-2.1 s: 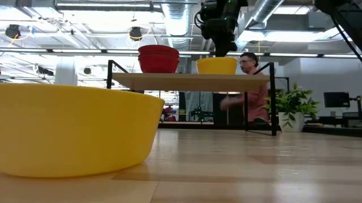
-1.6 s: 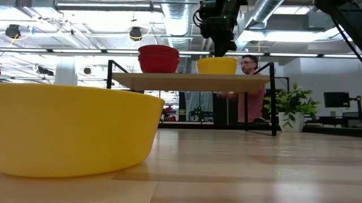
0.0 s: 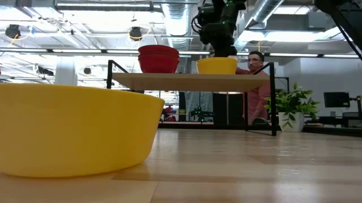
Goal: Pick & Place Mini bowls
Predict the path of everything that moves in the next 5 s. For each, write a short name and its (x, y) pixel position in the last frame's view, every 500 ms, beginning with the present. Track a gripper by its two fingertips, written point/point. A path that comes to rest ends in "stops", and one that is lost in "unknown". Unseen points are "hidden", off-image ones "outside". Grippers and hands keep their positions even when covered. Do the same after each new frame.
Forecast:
yellow mini bowl: (72, 129) (72, 129) (72, 129) (72, 129) (72, 129) (72, 129) (72, 129) (72, 129) (76, 127) (107, 85) (137, 42)
robot's left gripper: outside outside (120, 0)/outside (60, 53)/(53, 30) (59, 56)/(59, 32) (55, 53)/(60, 29) (42, 47)/(53, 21) (22, 95)/(37, 73) (44, 121)/(60, 103) (44, 125)/(57, 112) (57, 102)/(57, 102)
robot's right gripper: (218, 67)/(218, 67) (231, 26)/(231, 26) outside outside outside outside (305, 14)/(305, 14) (305, 13)/(305, 13) stops

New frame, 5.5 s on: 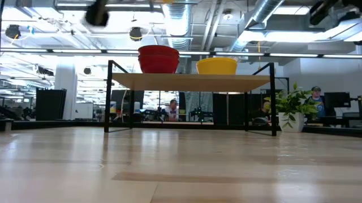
yellow mini bowl: (168, 0) hidden (198, 1) (192, 4) (193, 3) (193, 3) (196, 3) (197, 3) (199, 3) (201, 5) (202, 12)
robot's left gripper: outside outside outside (180, 0)/(180, 0) outside outside outside outside outside outside outside
robot's right gripper: outside outside outside outside outside outside outside outside outside outside (214, 10)/(214, 10)

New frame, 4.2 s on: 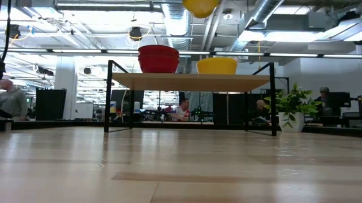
yellow mini bowl: (201, 3) (201, 7) (203, 16) (211, 23) (217, 26) (217, 37) (216, 45) (215, 51) (216, 58) (217, 61) (218, 64)
robot's right gripper: outside outside (214, 16)/(214, 16) (222, 28)/(222, 28) (226, 32)/(226, 32) (227, 44)/(227, 44) (225, 49)/(225, 49) (224, 55)/(224, 55) (224, 60)/(224, 60) (224, 60)/(225, 61) (223, 54)/(224, 56)

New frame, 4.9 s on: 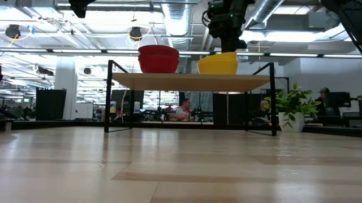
robot's left gripper: outside outside outside outside outside outside outside (94, 7)/outside (93, 12)/outside (93, 12)/outside (93, 19)/(81, 3)
robot's right gripper: (225, 58)/(226, 60) (223, 51)/(223, 51) (227, 60)/(227, 60) (226, 59)/(226, 59) (225, 65)/(225, 65) (222, 51)/(222, 51) (239, 9)/(239, 9) outside (278, 26)/(278, 26) (290, 43)/(290, 43) (286, 53)/(286, 53)

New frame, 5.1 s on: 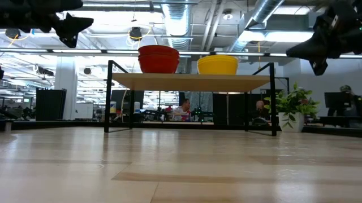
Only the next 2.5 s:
robot's left gripper: (93, 20)/(81, 5) (93, 21)/(79, 6) (93, 22)/(79, 7) (93, 19)/(79, 4) (93, 25)/(79, 11) (93, 34)/(79, 20)
robot's right gripper: (287, 55)/(287, 55) (282, 55)/(282, 55) (285, 62)/(285, 62) (284, 66)/(284, 66) stops

